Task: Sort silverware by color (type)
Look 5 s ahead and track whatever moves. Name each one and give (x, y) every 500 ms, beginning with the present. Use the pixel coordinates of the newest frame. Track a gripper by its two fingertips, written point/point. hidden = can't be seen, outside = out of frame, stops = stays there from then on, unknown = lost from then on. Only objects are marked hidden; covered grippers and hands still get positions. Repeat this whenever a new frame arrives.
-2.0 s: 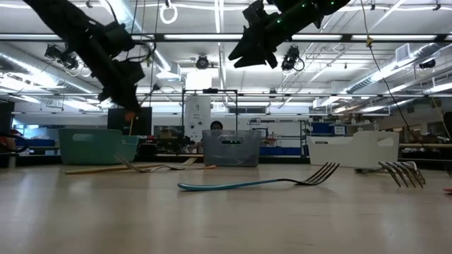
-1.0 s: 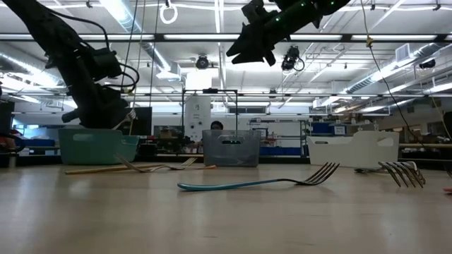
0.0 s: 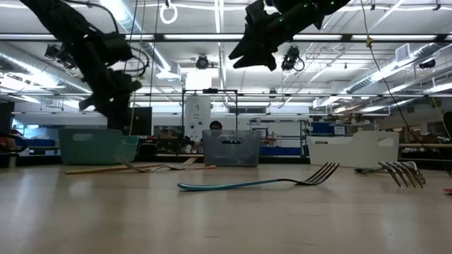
blue-handled fork: (390, 171) (390, 171) (390, 171) (390, 171) (390, 171) (383, 171) (368, 165) (321, 140) (272, 107) (227, 57) (214, 28)
gold fork: (410, 172) (410, 172) (410, 172) (410, 172) (410, 172) (412, 172) (415, 172) (421, 173) (427, 173) stops
robot's left gripper: (123, 126)/(129, 124) (151, 108)/(154, 103) (155, 105)/(159, 100) (155, 105)/(159, 100) (155, 105)/(159, 100) (155, 106)/(159, 100) (155, 105)/(159, 100) (164, 94)/(167, 87) (185, 66)/(186, 59) (190, 60)/(191, 53) (195, 50)/(196, 42)
robot's right gripper: (229, 57)/(233, 65) (259, 85)/(262, 92) (310, 106)/(302, 115) (376, 134)/(355, 141) (394, 156)/(374, 159) (399, 174)/(377, 175) (370, 178)/(367, 178) (324, 158)/(321, 158) (260, 107)/(259, 107) (217, 49)/(217, 50) (207, 21)/(207, 22)

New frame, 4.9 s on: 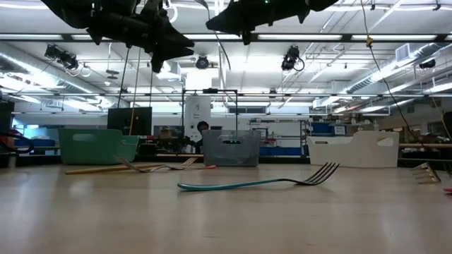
blue-handled fork: (214, 30) (216, 23) (218, 16) (220, 12) (221, 19) (221, 21) (216, 28) (203, 57) (198, 76) (205, 75) (217, 84)
robot's left gripper: (194, 52)/(194, 45) (196, 56)/(199, 50) (217, 44)/(219, 37) (218, 26)/(217, 17) (229, 22)/(228, 13) (228, 22)/(228, 17) (226, 26)/(226, 23) (224, 32)/(224, 32) (216, 68)/(216, 68) (223, 61)/(223, 61) (234, 74)/(234, 74)
robot's right gripper: (207, 25)/(208, 26) (211, 23)/(212, 24) (207, 4)/(207, 5) outside outside (209, 2)/(209, 4) (209, 8)/(210, 11) (212, 14)/(214, 27) (229, 39)/(232, 51) (241, 55)/(245, 66) (262, 60)/(267, 71)

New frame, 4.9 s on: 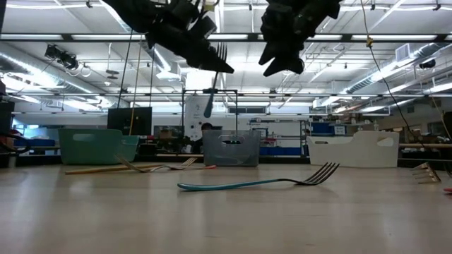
blue-handled fork: (215, 80) (223, 97) (226, 110) (230, 118) hidden (264, 137) stops
robot's left gripper: (233, 71)/(233, 71) (239, 88)/(239, 89) (241, 104)/(241, 105) (245, 113)/(244, 115) (246, 106)/(244, 108) (236, 108)/(234, 109) (236, 115)/(235, 115) (241, 121)/(241, 121) (224, 102)/(225, 99) (207, 88)/(209, 85) (177, 76)/(179, 71)
robot's right gripper: (259, 63)/(264, 74) (265, 47)/(270, 59) (268, 47)/(273, 59) (268, 46)/(273, 58) (267, 45)/(272, 57) (261, 40)/(266, 53) (269, 52)/(274, 62) (275, 56)/(281, 66) (277, 88)/(284, 95) (267, 115)/(272, 120) (246, 117)/(251, 121)

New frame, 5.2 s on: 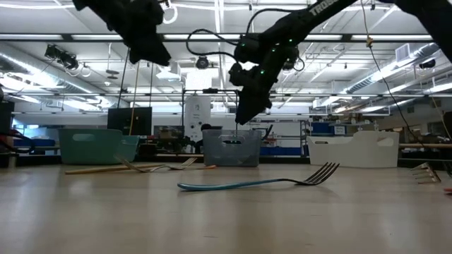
grey translucent basket: (231, 148) (231, 148) (241, 148) stops
robot's left gripper: (169, 65)/(170, 59) (158, 37)/(159, 29) (157, 35)/(157, 26) (157, 35)/(157, 26) (163, 27)/(162, 19) (164, 25)/(164, 17) (166, 24)/(166, 16) (168, 23)/(170, 19) (163, 37)/(165, 34) (166, 69)/(169, 65) (166, 81)/(169, 76)
robot's right gripper: (237, 121)/(241, 124) (240, 138)/(243, 140) (252, 154)/(254, 154) (255, 151)/(255, 151) (246, 131)/(247, 132) (239, 139)/(241, 140) (232, 133)/(237, 136) (226, 75)/(228, 79) (218, 48)/(220, 51) (212, 46)/(212, 50) (215, 46)/(216, 51)

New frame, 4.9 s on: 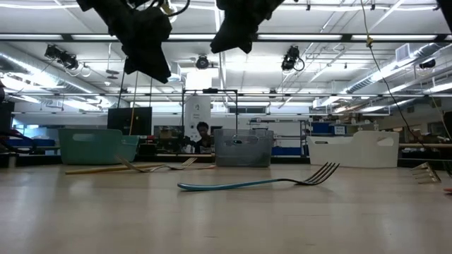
blue-handled fork: (260, 181) (260, 181) (260, 181) (260, 181) (260, 181) (260, 181) (260, 181) (260, 181) (265, 181) (268, 172) (257, 149)
robot's left gripper: (166, 82)/(170, 77) (163, 81)/(163, 76) (156, 86)/(154, 80) (132, 109)/(129, 104) (129, 117)/(127, 113) (142, 133)/(142, 130) (149, 131)/(149, 128) (147, 132)/(146, 129) (145, 133)/(144, 131) (150, 122)/(148, 119) (160, 106)/(155, 101)
robot's right gripper: (212, 45)/(213, 50) (216, 47)/(217, 52) (214, 54)/(216, 60) (217, 46)/(220, 53) (225, 61)/(227, 66) (225, 83)/(228, 87) (252, 112)/(252, 115) (255, 163)/(253, 164) (280, 191)/(274, 188) (282, 189)/(281, 188) (262, 137)/(262, 137)

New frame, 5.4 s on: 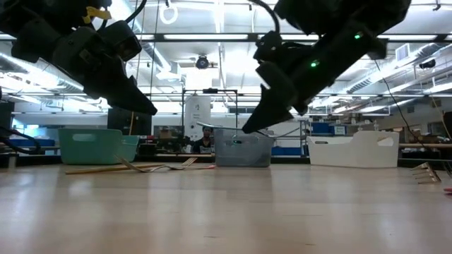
blue-handled fork: (249, 130) (246, 128) (243, 126) (241, 123) hidden hidden hidden hidden hidden hidden hidden
robot's right gripper: (246, 130)/(246, 130) (232, 125)/(233, 125) (225, 111)/(225, 111) (238, 123)/(238, 123) (239, 124)/(240, 124) (236, 123)/(239, 125) (225, 87)/(227, 90) (282, 120)/(280, 122) (383, 142)/(376, 143) (438, 155)/(426, 155) (441, 174)/(428, 172)

